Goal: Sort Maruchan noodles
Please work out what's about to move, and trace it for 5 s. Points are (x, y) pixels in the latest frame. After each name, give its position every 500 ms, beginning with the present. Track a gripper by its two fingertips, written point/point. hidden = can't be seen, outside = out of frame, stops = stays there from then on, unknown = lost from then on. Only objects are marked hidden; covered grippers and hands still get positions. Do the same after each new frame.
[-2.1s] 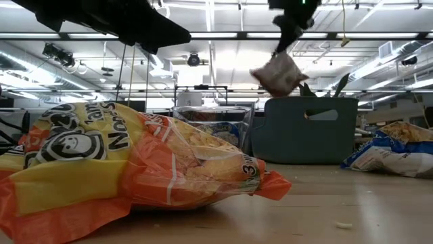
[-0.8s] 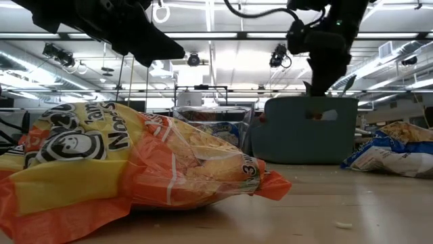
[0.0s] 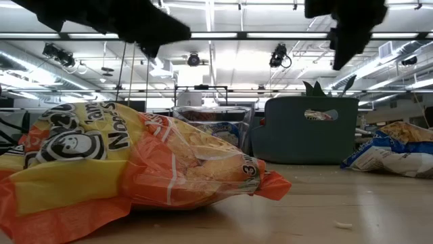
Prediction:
blue soy sauce noodle packet: (398, 150) (398, 150) (398, 150) (396, 149) (288, 81) (234, 89) (216, 121) stops
robot's left gripper: (190, 34)/(188, 30) (196, 28)/(195, 24) (195, 42)/(194, 40) (191, 55)/(190, 51) (187, 33)/(186, 30) (184, 34)/(183, 31) (179, 48)/(178, 45) (157, 53)/(152, 47) (150, 50)/(147, 39) (190, 102)/(195, 80) (171, 159)/(176, 137)
robot's right gripper: (336, 64)/(335, 69) (386, 111)/(379, 111) (397, 125)/(388, 123) (398, 128)/(396, 127) (288, 54)/(288, 54) (229, 60)/(229, 60) (226, 76)/(225, 77) (253, 63)/(252, 64) (256, 33)/(255, 33) (263, 59)/(262, 59) (271, 58)/(269, 58)

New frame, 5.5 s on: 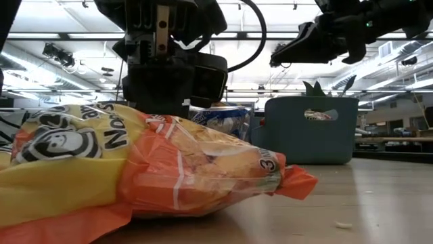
orange and yellow chicken noodle packet: (135, 171) (137, 125) (154, 73) (152, 90) (145, 126) (145, 137) (147, 140) hidden hidden hidden hidden
orange and yellow chicken noodle packet: (93, 165) (76, 165) (93, 165) (93, 165) (93, 165) (93, 165) (93, 165) (93, 165) (93, 165) (93, 165) (88, 165)
robot's left gripper: (173, 154)/(173, 149) (168, 62)/(168, 62) (163, 35)/(163, 35) (158, 65)/(158, 65) (154, 105)/(154, 105) (164, 123)/(164, 123) (170, 125)/(170, 124) (176, 105)/(177, 98) (145, 92)/(147, 78) (116, 127)/(121, 120) (120, 149)/(125, 143)
robot's right gripper: (274, 58)/(272, 58) (274, 59)/(272, 58) (274, 59)/(272, 58) (274, 57)/(272, 57) (275, 57)/(273, 57) (277, 56)/(275, 55) (277, 56)/(275, 55) (278, 59)/(276, 58) (278, 58)/(276, 58) (283, 63)/(280, 63) (280, 61)/(278, 61)

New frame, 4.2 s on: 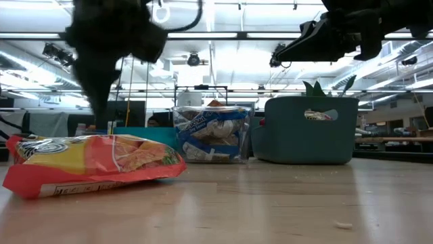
orange and yellow chicken noodle packet: (93, 165) (93, 165) (85, 165) (62, 171) (62, 171) (55, 171) (48, 170) (45, 169) (45, 169) (45, 155) (53, 159)
robot's left gripper: (104, 115)/(107, 106) (125, 133)/(130, 127) (115, 153)/(121, 146) (89, 128)/(90, 109) (196, 133)/(206, 112) (151, 163)/(156, 151) (103, 142)/(108, 128) (84, 155)/(87, 144) (115, 157)/(123, 144) (114, 170)/(117, 164) (128, 152)/(129, 151)

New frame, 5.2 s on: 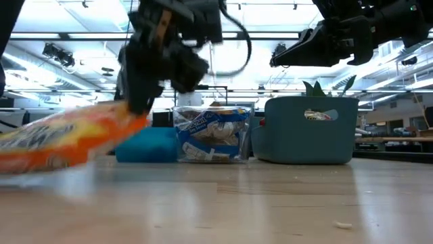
orange and yellow chicken noodle packet: (64, 138) (125, 98) (151, 120) (149, 123) (147, 127) (145, 130) stops
small teal bin: (147, 144) (147, 144) (147, 144) (144, 144) (141, 144) stops
robot's left gripper: (134, 118)/(135, 117) (152, 72)/(152, 72) (169, 97)/(170, 96) (168, 129)/(169, 128) (157, 110)/(160, 107) (155, 99)/(156, 94) (153, 77)/(153, 72) (137, 70)/(136, 64) (114, 54)/(110, 48) (112, 63)/(108, 52) (112, 62)/(108, 52)
robot's right gripper: (276, 60)/(273, 61) (275, 58)/(273, 58) (275, 58)/(273, 58) (275, 60)/(273, 60) (276, 65)/(274, 65) (300, 55)/(300, 55) (314, 60)/(314, 60) (333, 51)/(333, 51) (337, 36)/(337, 37) stops

